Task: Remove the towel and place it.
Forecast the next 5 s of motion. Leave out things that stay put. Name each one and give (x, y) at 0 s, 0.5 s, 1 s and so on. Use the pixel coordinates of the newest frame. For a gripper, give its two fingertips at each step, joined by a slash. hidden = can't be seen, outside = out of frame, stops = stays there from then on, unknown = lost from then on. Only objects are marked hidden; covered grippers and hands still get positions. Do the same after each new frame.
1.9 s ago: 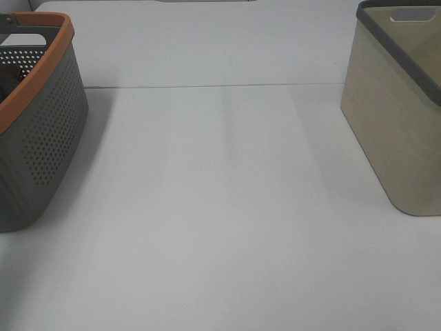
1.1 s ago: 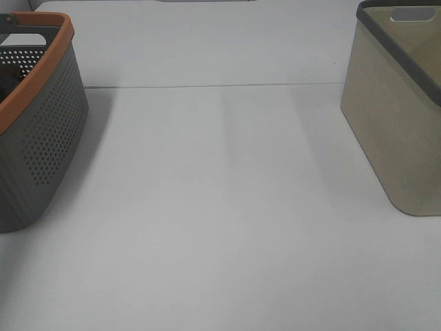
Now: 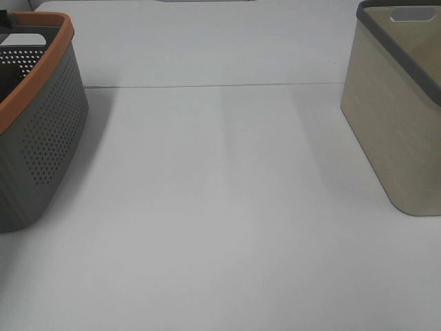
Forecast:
dark navy towel: (4, 86) (5, 84) (5, 80) (12, 56) (16, 40) (66, 33) (134, 26) (180, 34) (218, 47) (234, 53) (234, 55)

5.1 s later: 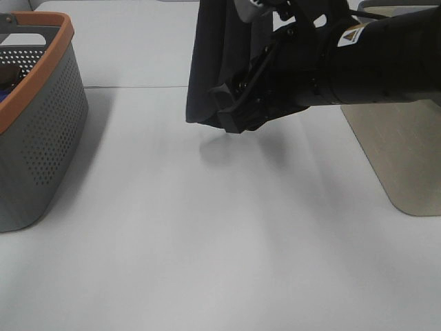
dark navy towel: (234, 55) (236, 56) (238, 57) (236, 58) (233, 60) (236, 60) (229, 64) (220, 69) (212, 74) (187, 95) (204, 116)
right gripper: (215, 97)/(254, 72) (214, 99)/(244, 76) (212, 101)/(235, 79) (212, 108)/(227, 85) (217, 100)/(230, 81) (226, 97)/(235, 83) (225, 111)/(233, 101) (223, 129)/(230, 123) (220, 147)/(227, 145) (225, 143)/(231, 141) (276, 125)/(282, 124)

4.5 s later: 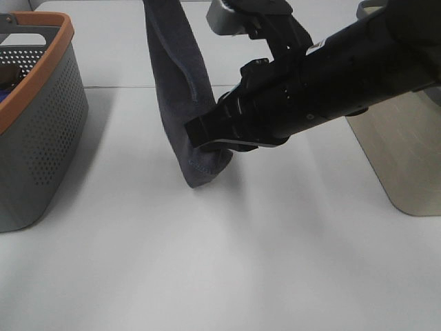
dark navy towel: (186, 93) (202, 117) (233, 95) (236, 56) (236, 58) (235, 83) (235, 107) (232, 128) (229, 153) (229, 175) (230, 185)
left gripper: outside outside (121, 15)/(128, 10) outside outside (142, 64)/(148, 59) (139, 106)/(145, 102) (132, 141)/(140, 137) (118, 188)/(136, 186) (104, 203)/(140, 209) (86, 159)/(137, 175)
right gripper: (221, 143)/(227, 141) (272, 132)/(279, 130) (329, 37)/(335, 37) outside outside (302, 62)/(308, 62) (308, 103)/(313, 103) (311, 145)/(319, 144) (308, 183)/(330, 178) (295, 200)/(334, 194) (291, 157)/(341, 154)

